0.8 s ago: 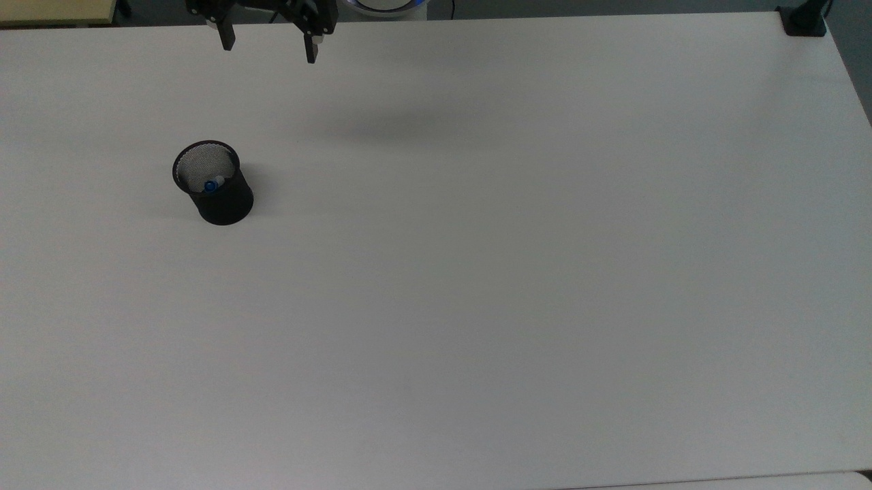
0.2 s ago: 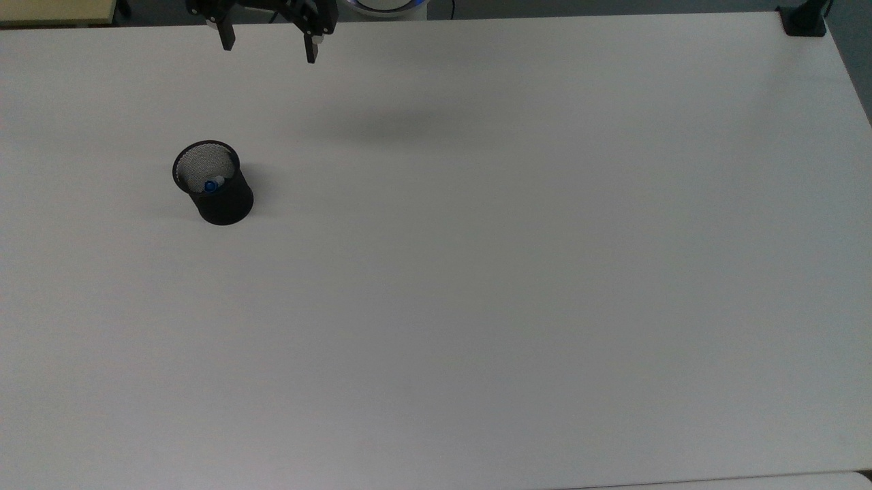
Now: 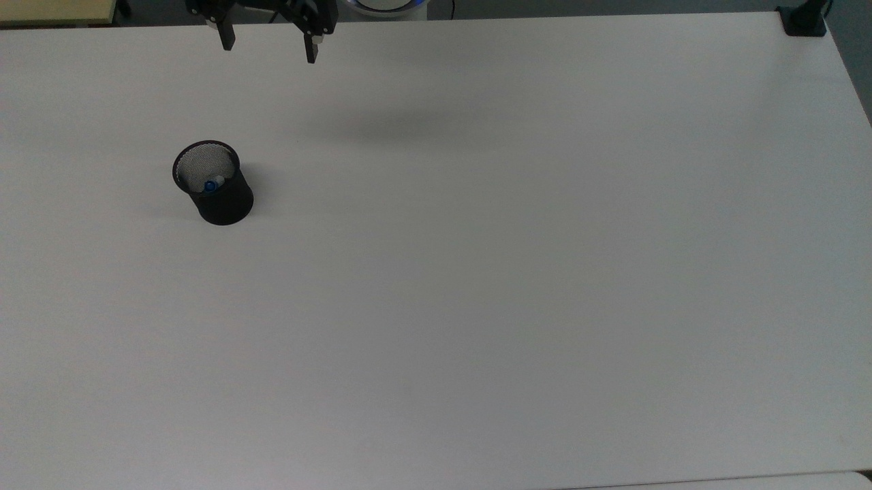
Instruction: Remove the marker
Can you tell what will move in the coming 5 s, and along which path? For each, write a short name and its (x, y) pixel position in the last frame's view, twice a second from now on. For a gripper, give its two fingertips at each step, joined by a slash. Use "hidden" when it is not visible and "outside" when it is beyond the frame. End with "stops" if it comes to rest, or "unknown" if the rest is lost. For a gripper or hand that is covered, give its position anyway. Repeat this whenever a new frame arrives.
white marker with blue cap: (222, 185) (222, 185) (222, 185) (222, 185) (228, 184) (214, 128) (281, 117) (328, 161) (357, 196) (363, 199) (364, 200)
black mesh pen holder: (213, 182) (213, 182) (213, 182) (213, 182) (229, 178) stops
gripper: (233, 47)/(309, 58) (210, 50)/(289, 52) (159, 111)/(233, 115) (176, 174)/(242, 182) (209, 197)/(221, 199) (172, 143)/(185, 146) (263, 132)/(276, 133) (320, 193)/(332, 194) (330, 224)/(352, 227) (301, 201)/(362, 210) (250, 43)/(323, 54)

